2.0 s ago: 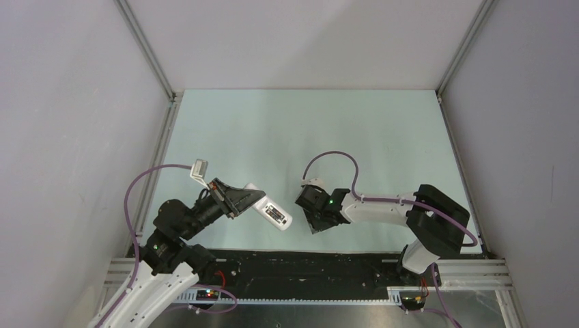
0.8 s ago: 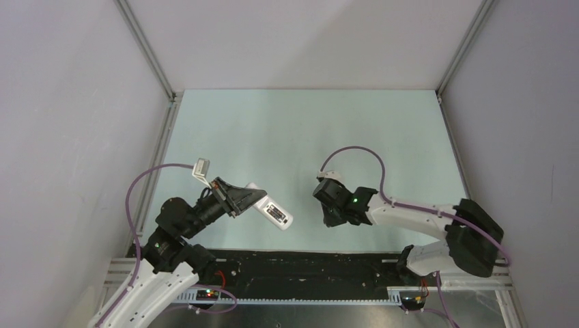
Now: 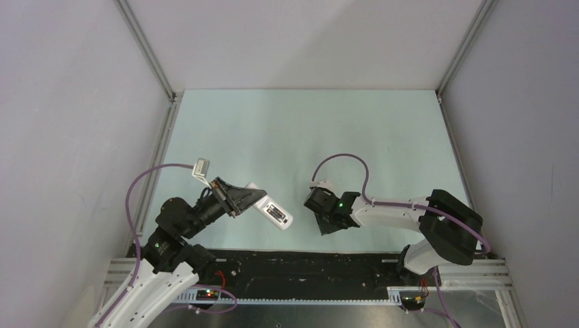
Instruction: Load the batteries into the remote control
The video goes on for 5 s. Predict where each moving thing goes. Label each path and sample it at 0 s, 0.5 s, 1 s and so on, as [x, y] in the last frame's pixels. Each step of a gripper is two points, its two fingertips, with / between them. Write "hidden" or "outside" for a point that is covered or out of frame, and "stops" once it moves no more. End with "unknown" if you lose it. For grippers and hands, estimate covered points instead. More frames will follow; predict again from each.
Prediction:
white battery cover: hidden hidden hidden hidden hidden [334, 196] [323, 191] [304, 195] hidden hidden [327, 233]
robot's right gripper: [323, 229]/[330, 227] [320, 230]/[331, 226] [322, 229]/[328, 227] [332, 222]/[338, 220] [340, 216]/[347, 214] [333, 204]/[338, 203] [324, 203]/[328, 201] [307, 206]/[312, 200] [297, 210]/[303, 203] [286, 216]/[292, 208] [314, 205]/[323, 200]

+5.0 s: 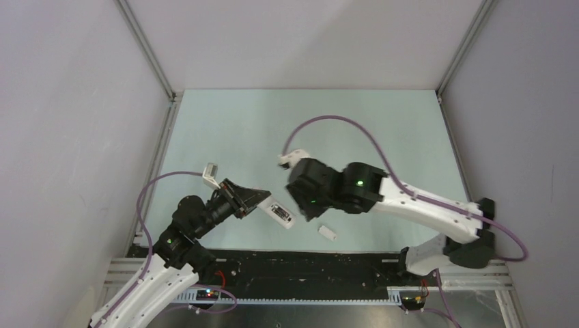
white battery cover: [327, 233] [327, 233] [328, 233] [328, 235] [326, 237] [324, 239] [333, 230] [338, 215] [333, 212] [327, 216] [327, 216]
robot's right gripper: [302, 209]/[310, 203] [335, 220]/[348, 218] [324, 229]/[335, 225] [327, 234]/[338, 230] [326, 235]/[336, 231] [322, 238]/[325, 237] [334, 236]/[334, 236] [342, 210]/[342, 210] [336, 209]/[336, 209] [324, 215]/[330, 210] [313, 214]/[330, 207]

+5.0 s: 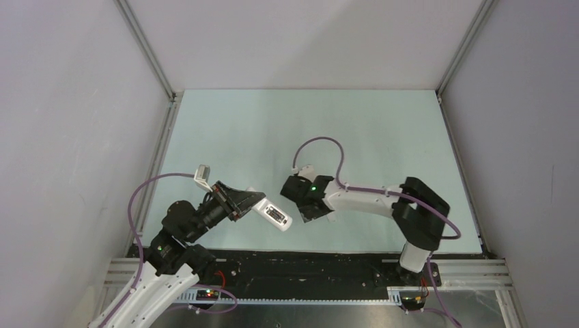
white battery cover: [327, 216] hidden hidden hidden hidden hidden [325, 192] [298, 198] hidden hidden hidden
robot's left gripper: [263, 195]/[263, 193] [263, 195]/[264, 193] [263, 195]/[264, 193] [263, 195]/[264, 193] [263, 195]/[264, 193] [265, 194]/[266, 193] [270, 192]/[272, 190] [272, 188]/[274, 186] stops
robot's right gripper: [312, 214]/[329, 207] [324, 221]/[341, 216] [325, 221]/[337, 218] [328, 219]/[336, 217] [331, 218]/[337, 217] [338, 215]/[344, 213] [330, 203]/[337, 200] [306, 208]/[311, 203] [294, 212]/[299, 207] stops

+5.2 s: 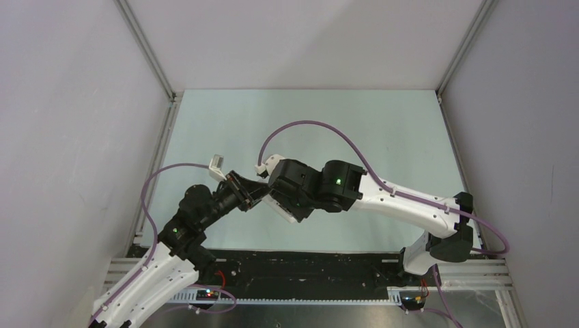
robot's right gripper: [292, 211]/[298, 205] [291, 213]/[297, 205] [290, 211]/[296, 203] [288, 212]/[294, 205] [287, 210]/[294, 203] [285, 213]/[291, 206] [284, 214]/[290, 207] [282, 210]/[289, 202] [281, 208]/[288, 200] [280, 208]/[288, 199] [272, 206]/[284, 192]

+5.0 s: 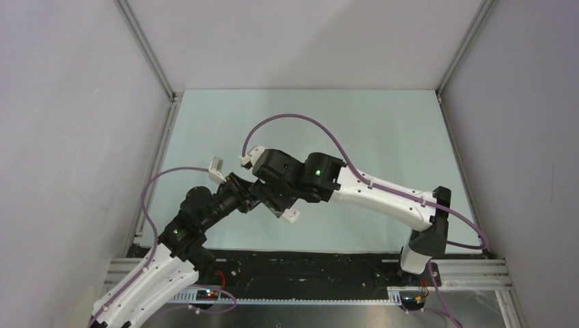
robot's left gripper: [272, 189]/[273, 186] [272, 189]/[273, 187] [271, 187]/[271, 185] [268, 183]/[268, 180] stops
robot's right gripper: [272, 207]/[284, 192] [264, 199]/[281, 181] [293, 197]/[315, 191] [291, 195]/[307, 199] [290, 194]/[300, 200] [286, 196]/[295, 202] [286, 200]/[291, 203] [284, 199]/[290, 203] [281, 197]/[288, 202] [280, 199]/[284, 202] [279, 198]/[281, 200]

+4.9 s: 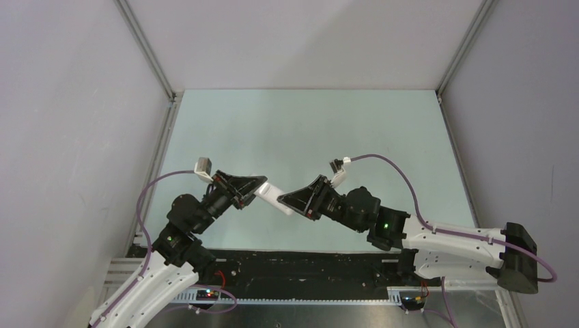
white remote control: [271, 197] [284, 192] [348, 163] hidden [331, 176] [331, 178] [331, 179] [330, 180] [329, 181] hidden [329, 181]
white battery cover: [282, 205] [294, 199] hidden hidden hidden hidden hidden hidden hidden hidden hidden
robot's left gripper: [266, 180]/[266, 177] [269, 185]/[268, 173] [268, 192]/[270, 180] [266, 196]/[271, 185] [264, 193]/[269, 182] [264, 192]/[269, 181] [265, 193]/[270, 181] [263, 192]/[268, 181] [260, 190]/[263, 180] [247, 188]/[252, 183] [222, 196]/[241, 190]
robot's right gripper: [279, 198]/[281, 200] [289, 194]/[291, 195] [349, 170]/[354, 170] [343, 174]/[348, 170] [335, 178]/[339, 175] [330, 181]/[334, 178] [332, 189]/[336, 186] [330, 191]/[343, 183] [302, 202]/[322, 191] [306, 187]/[331, 180] [340, 207]/[361, 203]

